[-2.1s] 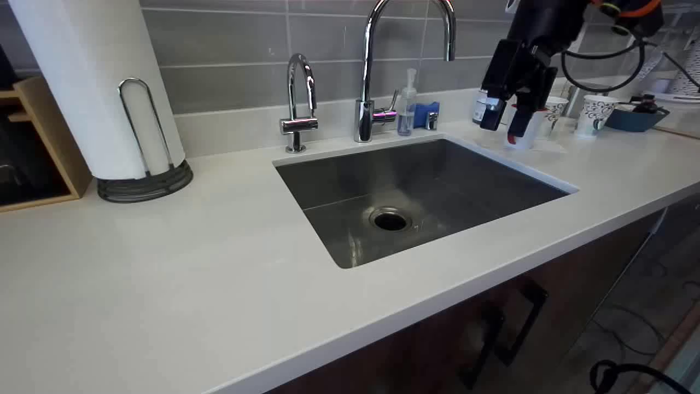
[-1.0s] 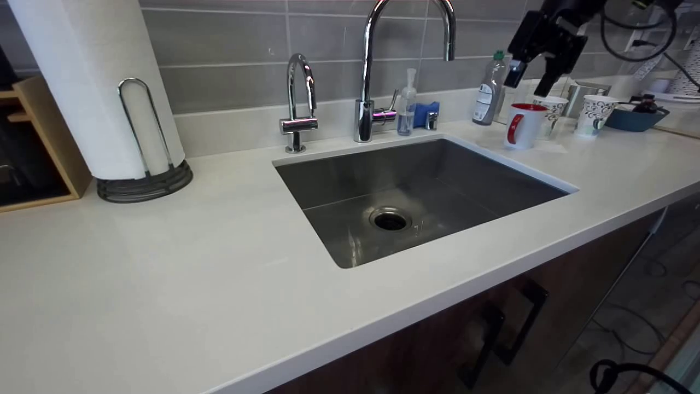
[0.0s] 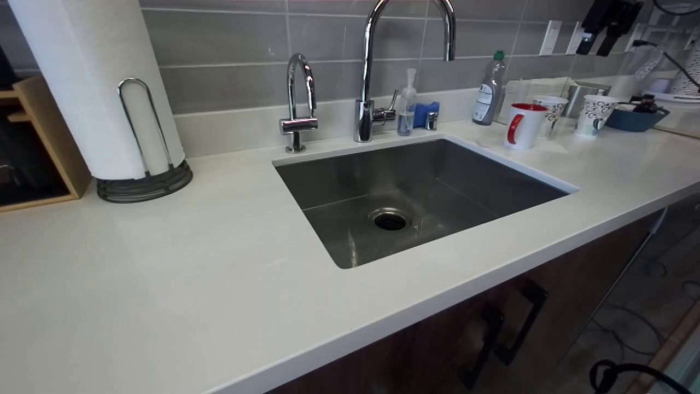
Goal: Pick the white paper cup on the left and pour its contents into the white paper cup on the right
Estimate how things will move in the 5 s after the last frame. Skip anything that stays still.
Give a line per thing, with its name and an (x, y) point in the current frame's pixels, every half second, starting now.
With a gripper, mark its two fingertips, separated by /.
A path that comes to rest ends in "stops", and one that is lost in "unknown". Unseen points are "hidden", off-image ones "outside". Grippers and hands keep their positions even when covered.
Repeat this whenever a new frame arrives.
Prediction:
white patterned paper cup: (547, 117) (547, 117) (547, 117) (547, 117) (547, 117) (546, 116) (548, 108) (551, 97) (566, 73) (591, 59) (618, 55)
gripper: (602, 56)/(583, 55) (599, 56)/(580, 55) (603, 58)/(582, 54) (590, 77)/(567, 75) (580, 92)/(557, 92) (567, 103)/(555, 103) (562, 105)/(558, 105) (564, 91)/(563, 91) (580, 55)/(579, 55) (605, 40)/(604, 41) (632, 36)/(631, 37)

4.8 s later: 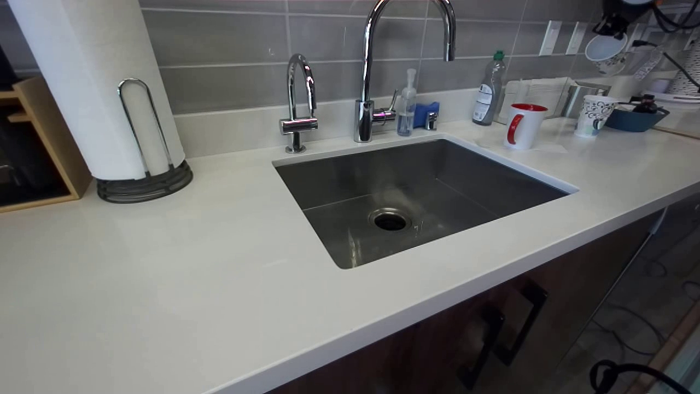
white patterned paper cup: (608, 54) (632, 57) (631, 61) (632, 61) (633, 60) (634, 60) (638, 59) stops
gripper: (620, 35)/(619, 36) (643, 38)/(641, 39) (639, 44)/(638, 45) (645, 47)/(644, 48) (642, 47)/(641, 48) (641, 47)/(640, 48) (645, 43)/(644, 44) (648, 41)/(647, 42) (639, 41)/(638, 42) (634, 41)/(633, 42) (631, 43)/(630, 45)

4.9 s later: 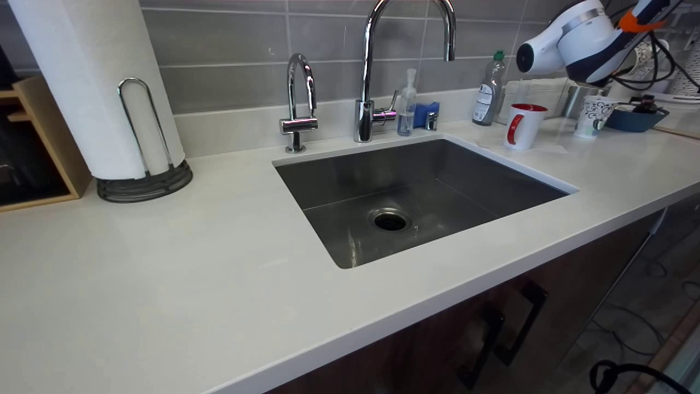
white patterned paper cup: (639, 55) (644, 52) (649, 49) (654, 46) (640, 51) (621, 58) (605, 60) (591, 58) (577, 65) (564, 80) (554, 97)
gripper: (632, 43)/(631, 44) (633, 42)/(632, 44) (636, 40)/(635, 42) (640, 37)/(639, 38) (636, 39)/(635, 41) (627, 45)/(626, 46) (612, 46)/(611, 47) (600, 41)/(599, 43) (586, 49)/(585, 50) (576, 62)/(575, 63) (561, 83)/(561, 84)

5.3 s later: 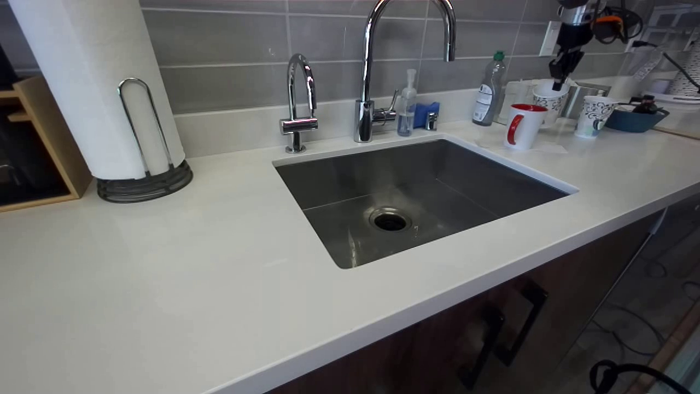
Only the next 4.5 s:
white patterned paper cup: (548, 104) (545, 105) (541, 109) (537, 111) (532, 112) stops
gripper: (559, 90)/(558, 90) (557, 89)/(557, 90) (552, 94)/(551, 94) (549, 96)/(548, 96) (544, 102)/(543, 102) (541, 103)/(540, 103) (546, 99)/(537, 98) (562, 81)/(547, 79) (568, 75)/(550, 75) (610, 60)/(586, 65)

